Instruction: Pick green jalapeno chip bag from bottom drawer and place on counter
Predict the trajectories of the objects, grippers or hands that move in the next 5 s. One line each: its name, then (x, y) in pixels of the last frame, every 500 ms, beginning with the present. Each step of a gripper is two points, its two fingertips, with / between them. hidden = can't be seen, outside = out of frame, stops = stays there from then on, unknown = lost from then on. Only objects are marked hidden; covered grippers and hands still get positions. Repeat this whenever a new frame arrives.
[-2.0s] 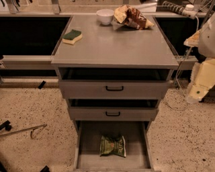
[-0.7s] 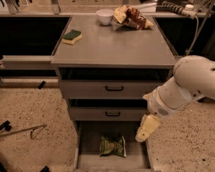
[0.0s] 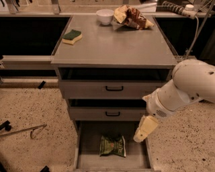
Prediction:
robot gripper with tan fingers: (136, 140)/(143, 98) (125, 145)/(138, 112) (113, 144)/(129, 120) (111, 140)/(128, 119) (110, 136)/(128, 118) (108, 135)/(128, 119) (108, 141)/(129, 125) (108, 145)/(129, 131) (108, 148)/(129, 134) (109, 150)/(129, 136) (108, 151)/(127, 137)

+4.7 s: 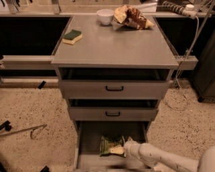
green jalapeno chip bag: (113, 146) (113, 146) (113, 146) (110, 149) (109, 150) (111, 148) (117, 146) (122, 145) (121, 143) (118, 134) (115, 125)
robot gripper with tan fingers: (109, 150)/(129, 137) (108, 151)/(126, 137) (107, 151)/(123, 137) (105, 152)/(119, 139) (107, 149)/(114, 143) (111, 147)/(114, 144) (119, 145)/(121, 143) (125, 143)/(126, 141) (125, 142)/(126, 140) (122, 132)/(124, 129) (119, 122)/(121, 118)

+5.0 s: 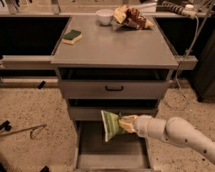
green jalapeno chip bag: (115, 125) (115, 121) (116, 116) (117, 89) (119, 68) (120, 65) (122, 54) (126, 41) (128, 34) (128, 35) (125, 43)
robot gripper with tan fingers: (119, 122)/(121, 118) (120, 117)/(122, 113) (121, 112)/(123, 108) (124, 83)/(127, 79) (126, 62)/(130, 56) (126, 58)/(129, 53) (126, 47)/(130, 42) (128, 34)/(132, 30) (130, 27)/(134, 24) (129, 29)/(133, 26) (125, 40)/(129, 37)

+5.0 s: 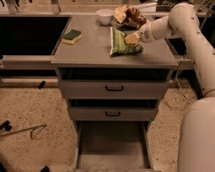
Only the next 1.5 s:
robot gripper with tan fingers: (125, 40)/(129, 37) (123, 41)/(130, 36) (122, 43)/(131, 35) (121, 44)/(132, 35)

